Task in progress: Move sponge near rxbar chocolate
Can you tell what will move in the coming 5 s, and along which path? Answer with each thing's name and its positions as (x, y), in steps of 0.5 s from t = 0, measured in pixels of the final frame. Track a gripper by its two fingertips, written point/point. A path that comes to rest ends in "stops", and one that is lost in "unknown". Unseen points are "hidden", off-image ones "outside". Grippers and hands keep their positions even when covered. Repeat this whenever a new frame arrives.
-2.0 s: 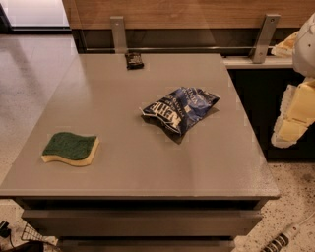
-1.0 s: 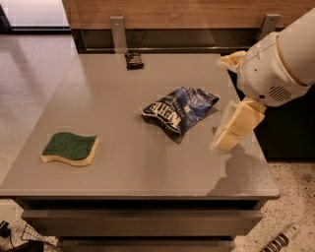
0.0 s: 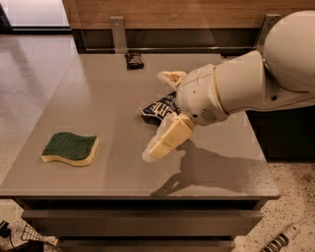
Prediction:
green and yellow sponge: (70, 149) (70, 149) (70, 149) (70, 149) (70, 149) (69, 149) (67, 150) (66, 150) (65, 150) (78, 133) (97, 110)
robot gripper: (158, 75)/(147, 158) (146, 85)/(135, 164) (121, 96)/(110, 172) (96, 104)/(85, 180) (86, 113)/(75, 187) (80, 129)/(72, 176) (76, 137)/(70, 168) (76, 137)/(70, 168) (76, 137)/(70, 167) (89, 121)/(82, 149) (109, 98)/(101, 125)

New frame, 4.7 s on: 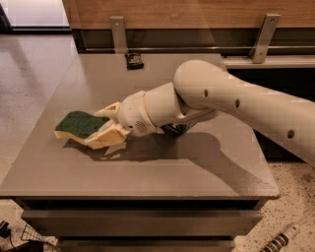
green and yellow sponge: (82, 127) (104, 104) (124, 91) (141, 82) (151, 77) (157, 72) (156, 67) (163, 56) (167, 52) stops
robot gripper: (94, 115)/(87, 143) (115, 94)/(107, 118) (136, 84)/(126, 103) (153, 77)/(142, 91) (163, 73)/(151, 85) (169, 68)/(157, 79) (167, 64)/(154, 76) (174, 53)/(161, 65) (176, 50)/(163, 61) (176, 50)/(163, 61) (174, 52)/(162, 62)

